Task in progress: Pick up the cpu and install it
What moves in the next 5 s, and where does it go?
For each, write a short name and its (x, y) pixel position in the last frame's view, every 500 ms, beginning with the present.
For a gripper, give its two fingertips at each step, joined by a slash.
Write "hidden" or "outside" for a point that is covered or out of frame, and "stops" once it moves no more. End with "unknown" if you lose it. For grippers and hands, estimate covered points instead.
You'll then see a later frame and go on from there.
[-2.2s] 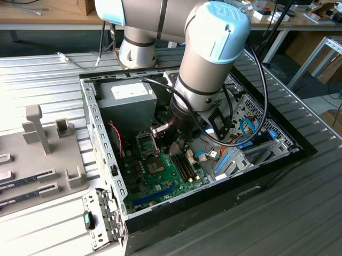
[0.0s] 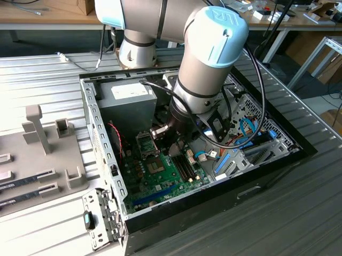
square silver CPU: (174, 150) (174, 150) (174, 151) (174, 151) (174, 151) (174, 152) (173, 152) (172, 153) (169, 155) (166, 156) (164, 158)
gripper: (179, 148)/(165, 152) (178, 148)/(165, 152) (178, 148)/(165, 152) (178, 149)/(165, 152) (178, 149)/(164, 153) (178, 149)/(164, 153) (178, 149)/(164, 153) (175, 150)/(161, 154) (173, 152)/(159, 156) (170, 155)/(156, 159) (168, 157)/(154, 161)

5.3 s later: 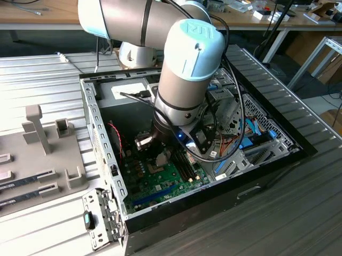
square silver CPU: (162, 159) (161, 161) (159, 162) (158, 163) stops
gripper: (166, 158)/(152, 162) (162, 161)/(148, 165) (162, 162)/(148, 166) (162, 163)/(147, 167) (162, 163)/(147, 167) (163, 162)/(146, 167) (163, 162)/(146, 166) stops

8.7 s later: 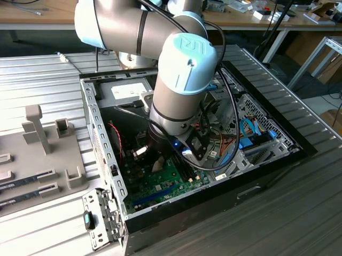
gripper: (160, 163)/(149, 168) (161, 163)/(150, 168) (161, 163)/(150, 168) (160, 163)/(149, 167) (160, 162)/(149, 167) (161, 161)/(149, 165) (161, 159)/(150, 164) (161, 159)/(156, 161) (166, 157)/(166, 157) (172, 152)/(172, 152) (171, 146)/(171, 146)

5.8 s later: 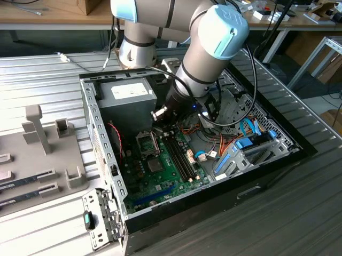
gripper: (164, 129)/(164, 129) (163, 128)/(162, 128) (161, 129)/(161, 129) (160, 130)/(160, 130) (163, 135)/(163, 135) (166, 141)/(165, 142) (169, 148)/(169, 148) (169, 148)/(169, 148) (169, 146)/(169, 147) (167, 143)/(167, 143) (164, 138)/(164, 138)

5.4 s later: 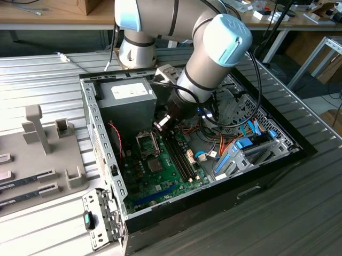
gripper: (162, 134)/(162, 134) (160, 131)/(160, 131) (157, 127)/(157, 127) (156, 128)/(156, 128) (155, 130)/(155, 130) stops

